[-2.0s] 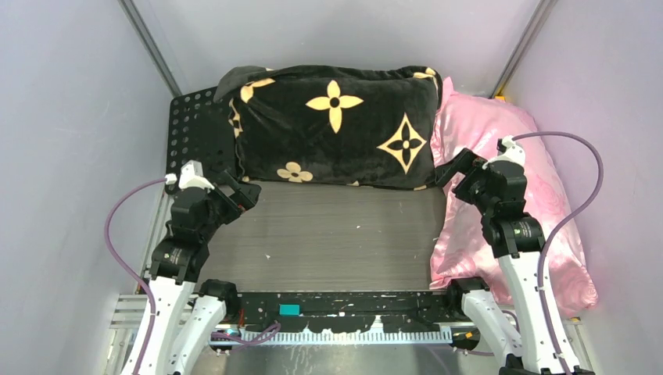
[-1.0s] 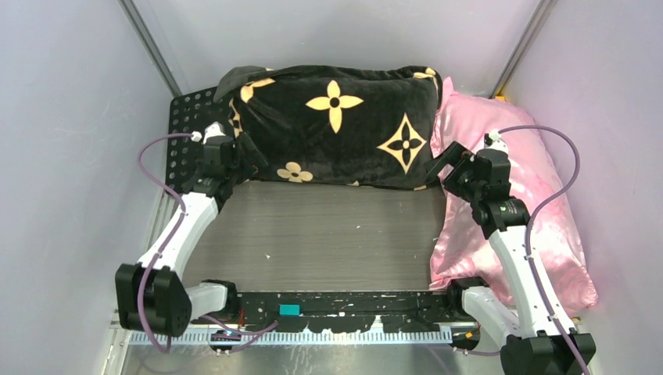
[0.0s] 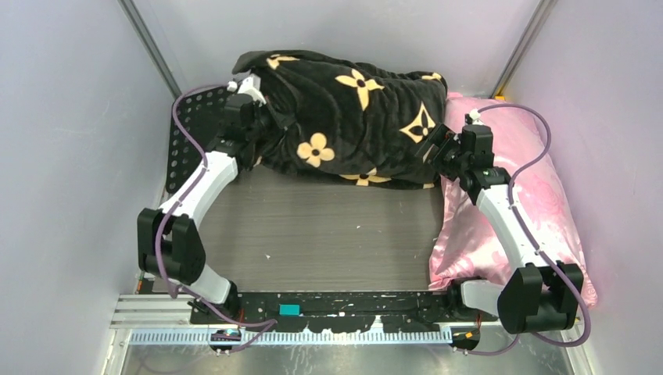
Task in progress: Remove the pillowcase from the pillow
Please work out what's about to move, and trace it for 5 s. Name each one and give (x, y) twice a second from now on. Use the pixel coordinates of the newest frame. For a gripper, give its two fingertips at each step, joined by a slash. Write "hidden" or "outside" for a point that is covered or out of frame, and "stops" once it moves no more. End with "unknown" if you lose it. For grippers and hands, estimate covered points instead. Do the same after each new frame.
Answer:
black pillowcase with gold flowers: (345, 120) (316, 150) (304, 166) (304, 167) (308, 194) (316, 172) (311, 163) (313, 166) (307, 160) (298, 148) (296, 146)
robot's left gripper: (293, 121)/(294, 120) (258, 130)/(259, 130) (227, 166)/(228, 166) (228, 170)/(229, 169) (207, 174)/(208, 173) (227, 150)/(229, 150) (237, 114)/(241, 113) (248, 118)/(251, 116) (244, 115)/(258, 108) (245, 171)/(265, 164) (248, 202)/(268, 195)
robot's right gripper: (411, 150)/(433, 164) (410, 154)/(432, 168) (383, 191)/(407, 197) (388, 193)/(389, 193) (394, 164)/(394, 164) (397, 109)/(399, 115) (416, 93)/(435, 110) (370, 163)/(391, 166) (316, 138)/(341, 140) (332, 121)/(362, 123) (388, 140)/(416, 146)

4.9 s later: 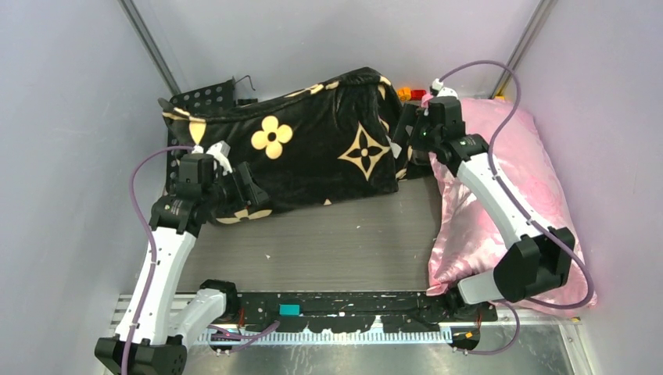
black pillowcase with gold flowers: (296, 146) (296, 146) (292, 146) (302, 162) (303, 170) (300, 171) (301, 171) (301, 171) (295, 177) stops
robot's left gripper: (248, 203)/(268, 196) (252, 203)/(271, 197) (252, 204)/(271, 198) (253, 200)/(271, 195) (299, 211)/(321, 217) (346, 205)/(371, 218) (367, 183)/(388, 193) (330, 183)/(331, 183) (312, 189)/(313, 189) (309, 194)/(309, 194) (302, 201)/(310, 203)
robot's right gripper: (391, 135)/(419, 141) (380, 161)/(393, 163) (344, 167)/(344, 167) (342, 155)/(362, 154) (384, 186)/(411, 186) (407, 196)/(433, 201) (410, 199)/(434, 205) (390, 200)/(414, 204) (351, 191)/(373, 197) (400, 215)/(405, 217) (394, 221)/(396, 222)

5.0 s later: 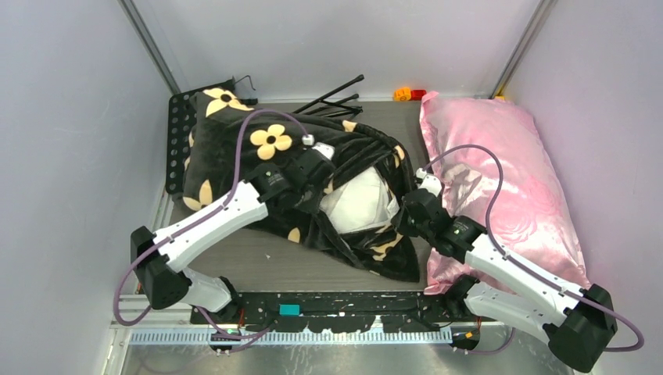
black pillowcase with gold flowers: (294, 179) (294, 180) (294, 180) (294, 181) (293, 181) (284, 181) (284, 179) (284, 180) (282, 174) (278, 184) (277, 185)
white pillow: (298, 176) (298, 177) (298, 177) (300, 177) (299, 177) (290, 173) (291, 172) (290, 174) (291, 171) (287, 183) (286, 185)
robot's left gripper: (306, 201)/(315, 204) (349, 210)/(372, 225) (350, 204)/(375, 215) (352, 204)/(359, 207) (344, 183)/(345, 184) (334, 176)/(335, 176) (338, 174)/(339, 174) (339, 175)/(340, 175) (329, 167)/(330, 167) (317, 187)/(318, 187) (318, 193)/(319, 193)
robot's right gripper: (393, 221)/(395, 221) (388, 219)/(388, 219) (399, 217)/(399, 217) (414, 217)/(414, 217) (406, 220)/(406, 220) (381, 220)/(405, 223) (361, 196)/(385, 203) (364, 225)/(383, 230) (370, 233)/(392, 238) (368, 215)/(389, 210) (360, 202)/(381, 198)

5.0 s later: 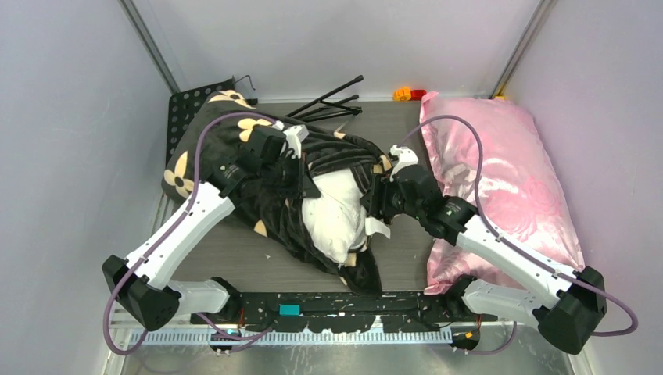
black pillowcase with gold flowers: (277, 185) (275, 185) (274, 188) (282, 198) (285, 204) (293, 203) (293, 203) (292, 203) (293, 201) (309, 197) (312, 200)
white pillow: (286, 185) (288, 190) (292, 194) (308, 200) (315, 208) (317, 209) (317, 209) (317, 208) (323, 206) (361, 195) (371, 194)
robot's left gripper: (317, 193)/(318, 193) (303, 207)/(304, 207) (312, 204)/(313, 204) (330, 201)/(330, 201) (316, 205)/(337, 212) (292, 192)/(324, 203) (247, 185)/(284, 188) (211, 192)/(246, 182) (228, 183)/(229, 182) (202, 174)/(203, 174) (202, 177)/(203, 177)
robot's right gripper: (363, 200)/(383, 197) (387, 178)/(400, 182) (378, 184)/(391, 191) (378, 173)/(400, 183) (405, 164)/(430, 174) (390, 217)/(411, 228) (382, 233)/(384, 234) (386, 232)/(386, 232) (396, 226)/(397, 226) (451, 197)/(451, 197) (468, 197)/(468, 198)

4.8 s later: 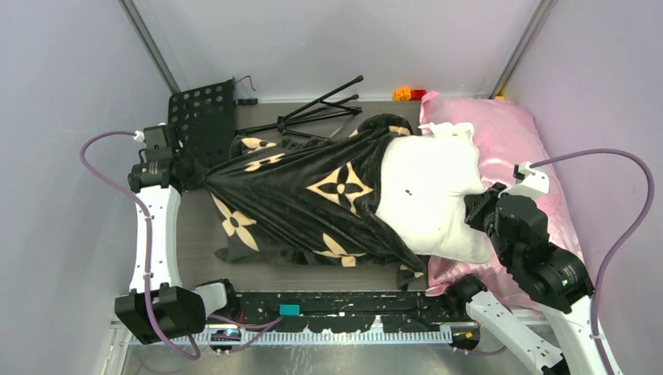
black pillowcase with gold flowers: (314, 198) (308, 205) (308, 198) (309, 196) (310, 194) (312, 191) (307, 186) (289, 181) (276, 177) stops
white pillow: (375, 195) (362, 194) (358, 181) (358, 181) (359, 182) (363, 183) (363, 182) (349, 179) (338, 179) stops
robot's left gripper: (200, 178)/(200, 177) (214, 173)/(226, 165) (286, 207)/(313, 209) (295, 247)/(327, 256) (270, 261)/(302, 258) (287, 245)/(289, 245) (246, 193)/(247, 193) (208, 180)/(208, 179) (199, 158)/(200, 157) (202, 152)/(203, 151) (205, 152)/(206, 151)
robot's right gripper: (472, 197)/(472, 197) (438, 181)/(439, 181) (419, 152)/(419, 152) (422, 155)/(423, 155) (423, 158)/(424, 158) (427, 160)/(428, 161) (463, 167)/(463, 167) (458, 170)/(459, 170) (411, 162)/(435, 169) (382, 188)/(407, 179) (382, 207)/(411, 190)

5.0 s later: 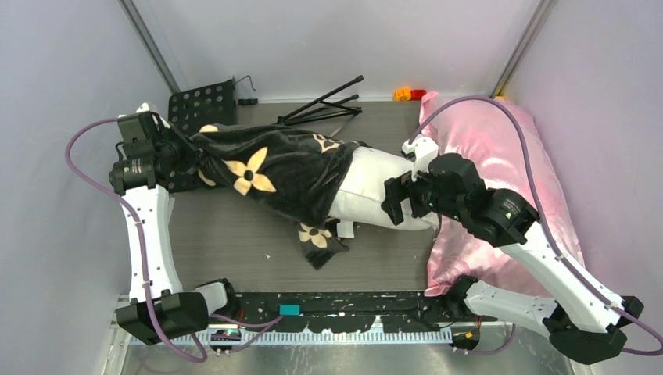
black pillowcase with gold flowers: (276, 177) (276, 177) (291, 174) (290, 178) (293, 189) (287, 193) (286, 193) (274, 203) (262, 214) (259, 223) (265, 231)
white pillow: (338, 181) (337, 182) (353, 176) (353, 181) (347, 185) (345, 187) (348, 189) (350, 194) (352, 199) (354, 215) (350, 232)
robot's left gripper: (205, 152)/(205, 151) (205, 152)/(205, 151) (202, 154)/(203, 154) (193, 157)/(207, 147) (259, 146)/(287, 144) (342, 174)/(370, 187) (331, 172)/(354, 179) (288, 167)/(297, 168) (249, 177)/(253, 176) (254, 172)/(283, 172) (266, 201)/(298, 203)
robot's right gripper: (383, 205)/(412, 188) (381, 198)/(388, 192) (433, 167)/(434, 167) (427, 171)/(428, 171) (403, 177)/(404, 177) (398, 183)/(398, 183) (401, 188)/(402, 188) (408, 190)/(409, 190) (410, 197)/(412, 197) (394, 185)/(420, 180) (401, 211)/(434, 213)

